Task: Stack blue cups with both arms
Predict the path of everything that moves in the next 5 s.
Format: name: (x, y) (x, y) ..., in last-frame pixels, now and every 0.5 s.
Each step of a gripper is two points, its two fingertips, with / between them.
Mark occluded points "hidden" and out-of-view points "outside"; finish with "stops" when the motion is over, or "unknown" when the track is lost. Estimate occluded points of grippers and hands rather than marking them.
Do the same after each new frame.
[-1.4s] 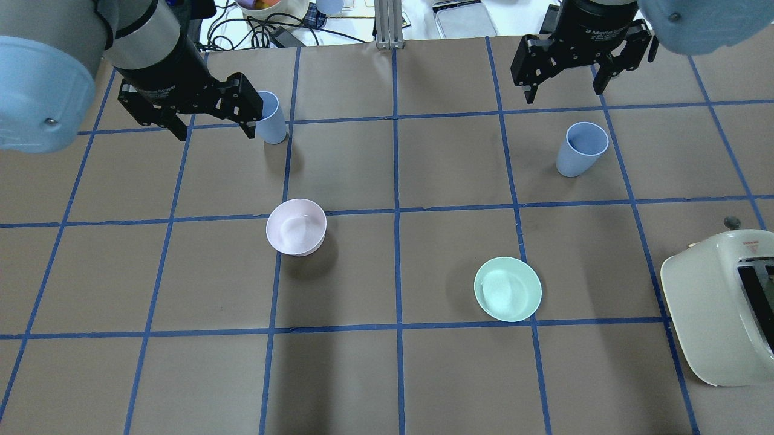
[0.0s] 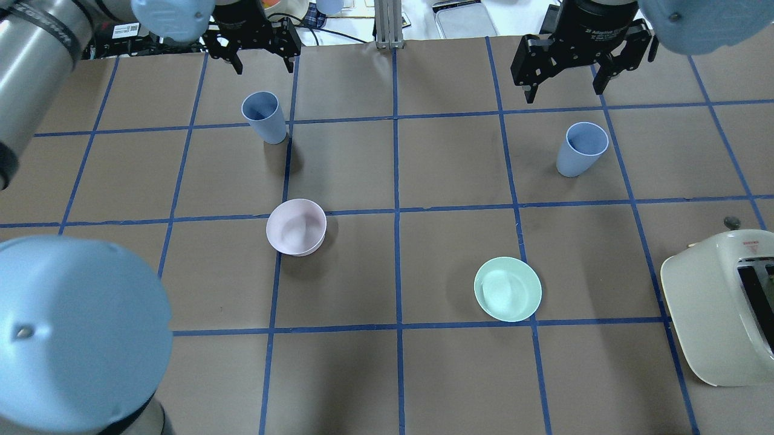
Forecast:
blue cup: (265, 117) (265, 117) (265, 117) (266, 116) (268, 115) (341, 142) (374, 201) (388, 233) (400, 235) stops
robot's left gripper: (244, 70)/(290, 69) (261, 89)/(300, 89) (244, 96)/(283, 98) (262, 106)/(284, 106) (283, 103)/(285, 103) (360, 128)/(362, 127) (393, 191)/(395, 191) (402, 221)/(404, 221) (414, 223)/(416, 222) (390, 212)/(423, 206) (311, 140)/(368, 129)
robot's right gripper: (530, 98)/(593, 91) (530, 98)/(593, 91) (530, 99)/(593, 91) (530, 99)/(593, 91) (531, 99)/(594, 91) (588, 70)/(652, 65) (620, 78)/(678, 79) (603, 103)/(653, 103) (585, 121)/(631, 121) (579, 138)/(622, 138) (584, 142)/(605, 142)

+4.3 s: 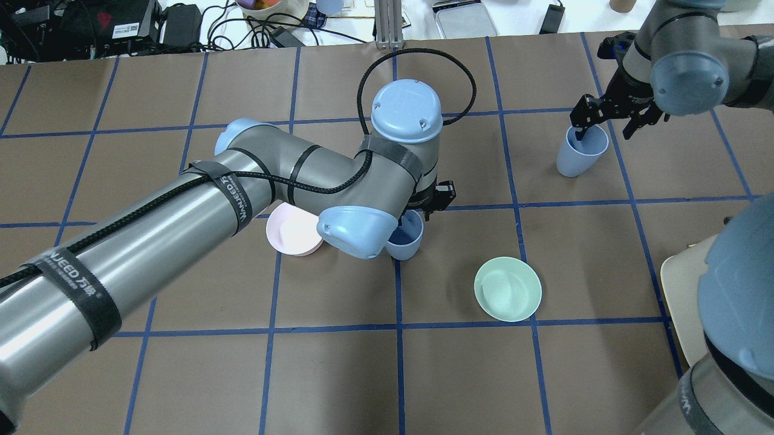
blue cup: (582, 149) (582, 149) (575, 142) (551, 135) (484, 150) (417, 186) (398, 204) (400, 214) (399, 222) stops
robot's left gripper: (402, 219)/(423, 216) (346, 169)/(399, 158) (250, 125)/(313, 115) (195, 146)/(261, 141) (171, 136)/(236, 131) stops
robot's right gripper: (580, 135)/(624, 135) (581, 141)/(614, 141) (593, 136)/(596, 136) (568, 128)/(570, 128) (491, 148)/(493, 148) (429, 185)/(432, 185) (421, 197)/(423, 197) (422, 207)/(425, 207) (424, 214)/(426, 214) (412, 207)/(437, 207) (460, 170)/(490, 168)

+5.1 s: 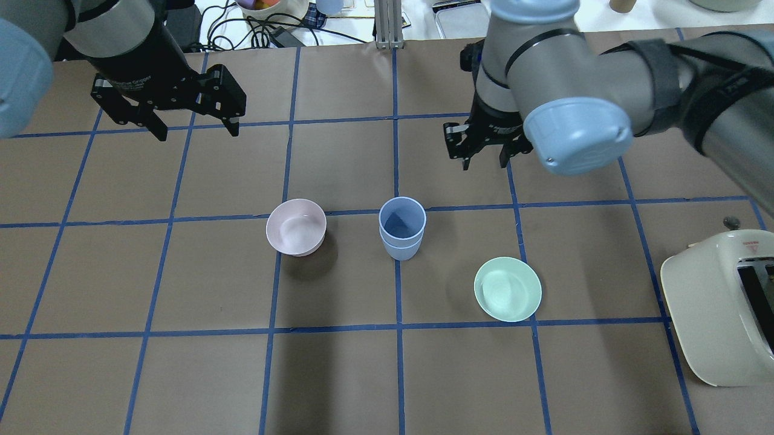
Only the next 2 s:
robot's right gripper: (468, 164)/(500, 162) (534, 109)/(579, 106) (556, 85)/(621, 83) stops

